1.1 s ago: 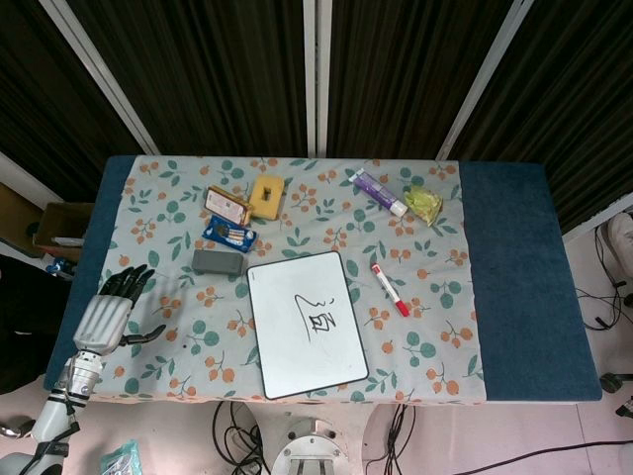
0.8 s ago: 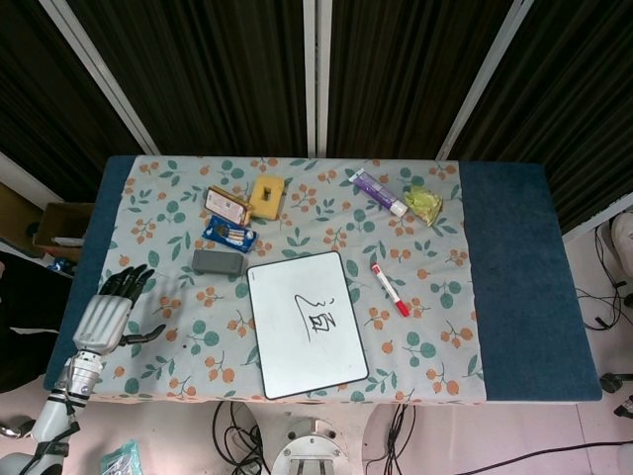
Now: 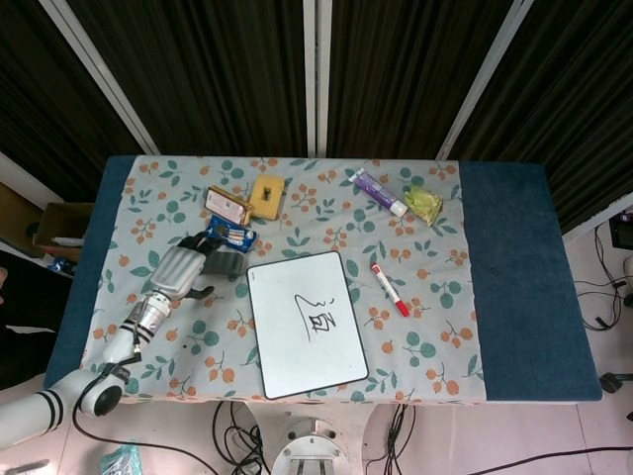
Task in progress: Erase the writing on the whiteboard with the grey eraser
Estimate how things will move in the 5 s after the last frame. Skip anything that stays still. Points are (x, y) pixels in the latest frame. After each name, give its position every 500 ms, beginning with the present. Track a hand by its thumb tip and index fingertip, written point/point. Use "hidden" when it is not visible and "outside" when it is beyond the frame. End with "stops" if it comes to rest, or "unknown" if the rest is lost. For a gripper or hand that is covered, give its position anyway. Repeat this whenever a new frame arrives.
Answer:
grey eraser: (218, 262) (218, 262) (218, 262) (217, 261) (251, 276) (295, 323) (313, 349) (315, 340) (308, 306) (311, 296) (323, 311)
robot hand: (213, 288)/(226, 239) (212, 274)/(221, 240) (214, 273)/(224, 239) (213, 272)/(220, 244) (243, 288)/(253, 259) (286, 334)/(300, 306) (303, 359)/(320, 334) (305, 349)/(324, 325) (300, 317)/(317, 291) (304, 307)/(319, 280) (316, 322)/(332, 295)
human hand: (5, 272)/(2, 300) (13, 247)/(10, 273) outside outside outside outside outside outside outside outside outside

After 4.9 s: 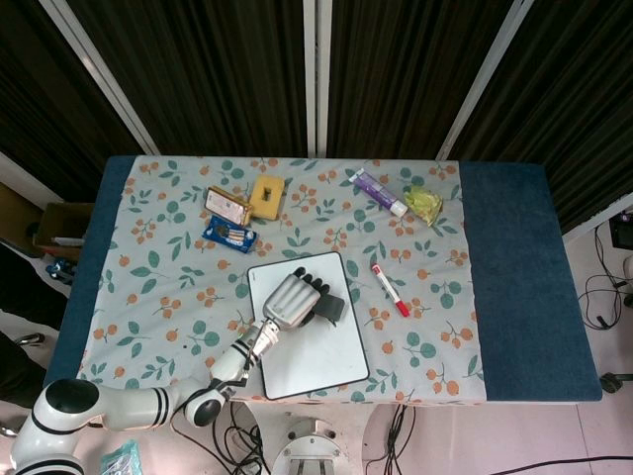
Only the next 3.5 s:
grey eraser: (319, 303) (335, 345) (325, 324) (284, 282) (235, 256) (206, 266) stops
robot hand: (314, 314)/(328, 287) (327, 354)/(347, 330) (318, 333)/(336, 308) (278, 293)/(291, 265) (231, 270)/(238, 239) (203, 280)/(209, 249) (202, 289)/(209, 241) (195, 310)/(190, 247)
human hand: outside (23, 208)/(35, 207) (12, 223)/(22, 221) (7, 199)/(17, 196) (16, 206)/(26, 203) (9, 212)/(19, 209) (8, 218)/(18, 215) (3, 213)/(13, 211)

